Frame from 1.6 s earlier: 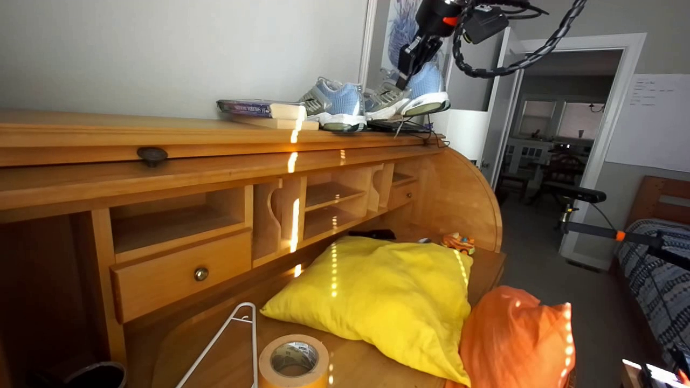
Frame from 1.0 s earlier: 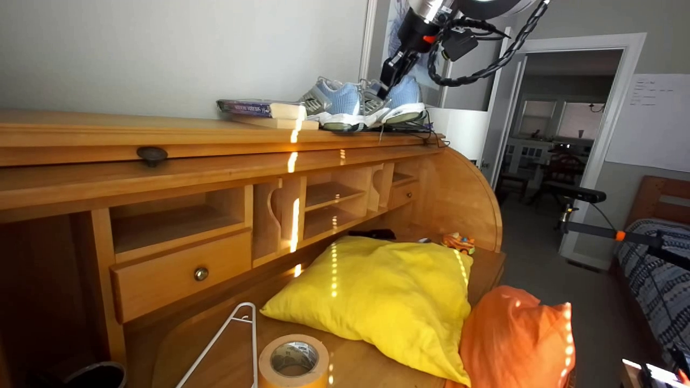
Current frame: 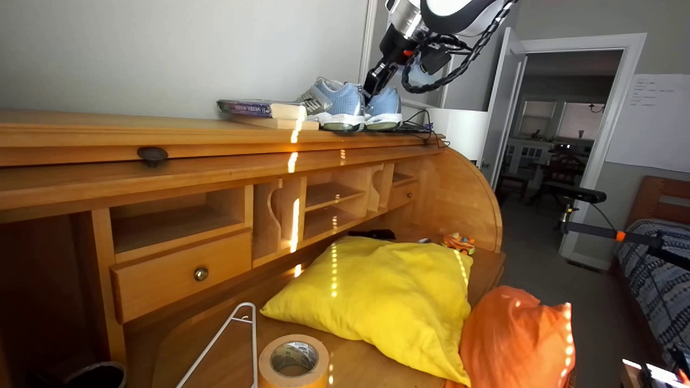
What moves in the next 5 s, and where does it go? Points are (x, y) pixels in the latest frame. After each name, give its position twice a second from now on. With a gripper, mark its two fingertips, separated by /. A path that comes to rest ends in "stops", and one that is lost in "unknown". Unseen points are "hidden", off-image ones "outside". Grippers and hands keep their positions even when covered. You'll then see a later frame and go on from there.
light blue sneaker: (331, 106) (331, 106) (331, 106) (331, 106) (331, 106) (334, 107) (340, 110) (345, 115) stops
gripper: (367, 101)/(364, 103) (363, 103)/(360, 105) (364, 90)/(354, 95) (368, 63)/(350, 68) (356, 78)/(347, 79) (348, 92)/(347, 92) (367, 95)/(367, 95) (403, 107)/(403, 107) (439, 105)/(439, 105) (413, 86)/(413, 86) (391, 96)/(391, 96)

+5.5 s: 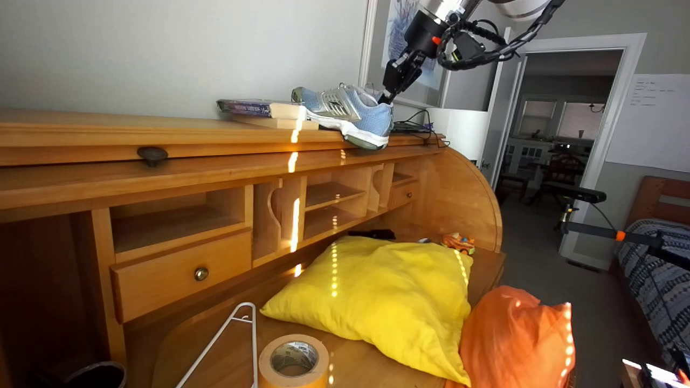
light blue sneaker: (359, 110) (355, 110) (355, 110) (355, 110) (355, 110) (355, 110) (355, 110) (355, 110) (359, 111) (363, 112) (372, 128)
light blue sneaker: (346, 116) (363, 136) (433, 313) (431, 384) hidden hidden hidden hidden hidden hidden hidden
gripper: (382, 106)/(382, 106) (394, 122)/(394, 122) (426, 119)/(426, 119) (431, 107)/(430, 107) (422, 86)/(421, 86) (412, 71)/(411, 71) (396, 76)/(396, 76) (381, 84)/(380, 84) (378, 92)/(378, 92) (382, 96)/(382, 96) (390, 101)/(390, 101)

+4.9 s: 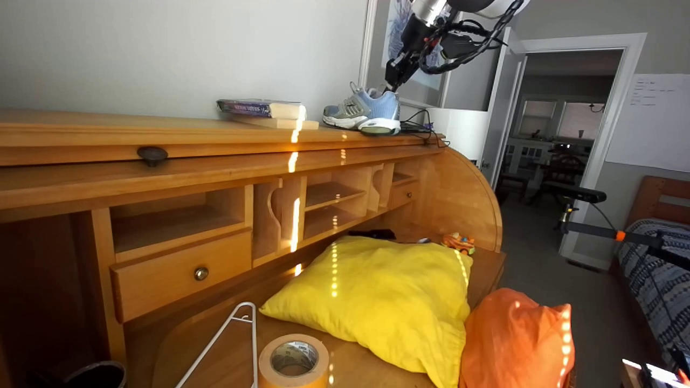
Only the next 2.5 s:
light blue sneaker: (365, 112) (391, 171) (417, 230) (432, 263) (445, 292) (445, 292)
gripper: (387, 97)/(387, 97) (407, 116)/(407, 116) (451, 112)/(451, 113) (463, 96)/(463, 96) (464, 92)/(462, 94) (471, 84)/(459, 88)

